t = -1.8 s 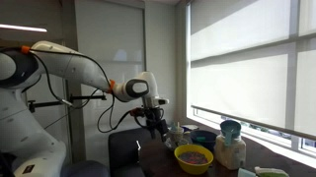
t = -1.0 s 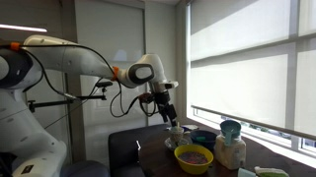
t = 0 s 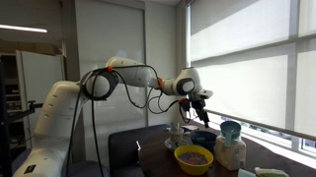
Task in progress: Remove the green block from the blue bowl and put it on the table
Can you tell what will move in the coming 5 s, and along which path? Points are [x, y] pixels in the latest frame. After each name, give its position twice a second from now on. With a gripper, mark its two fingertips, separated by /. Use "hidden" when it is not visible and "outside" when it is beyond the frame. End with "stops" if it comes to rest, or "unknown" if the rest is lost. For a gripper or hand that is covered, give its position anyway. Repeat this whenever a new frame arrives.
green block: [201, 139] [201, 139] [201, 139] [201, 139] [201, 139] [201, 139] [205, 137] [209, 125] [203, 119] [196, 115] [177, 118]
gripper: [208, 126]/[202, 120] [208, 130]/[202, 123] [206, 138]/[200, 131] [204, 143]/[198, 136] [206, 145]/[199, 140] [209, 142]/[202, 137] [207, 144]/[204, 142] [211, 126]/[208, 124] [207, 117]/[205, 116] [198, 118]/[199, 117] [178, 121]/[179, 119]

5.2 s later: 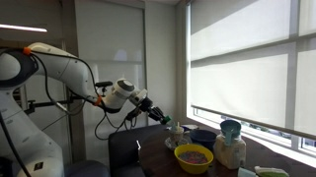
green block: [166, 120] [149, 122] [150, 121] [150, 120] [155, 128] [152, 127] [143, 128] [147, 135] [149, 136] [150, 139] [149, 141]
gripper: [167, 123]/[168, 121] [150, 124]/[151, 122] [150, 124]/[151, 122] [151, 121]/[152, 120] [156, 129]/[156, 129] [154, 128]/[154, 127] [143, 129]/[145, 128] [149, 137]/[151, 135] [149, 138]/[151, 136] [150, 141]/[152, 139] [149, 143]/[153, 140]

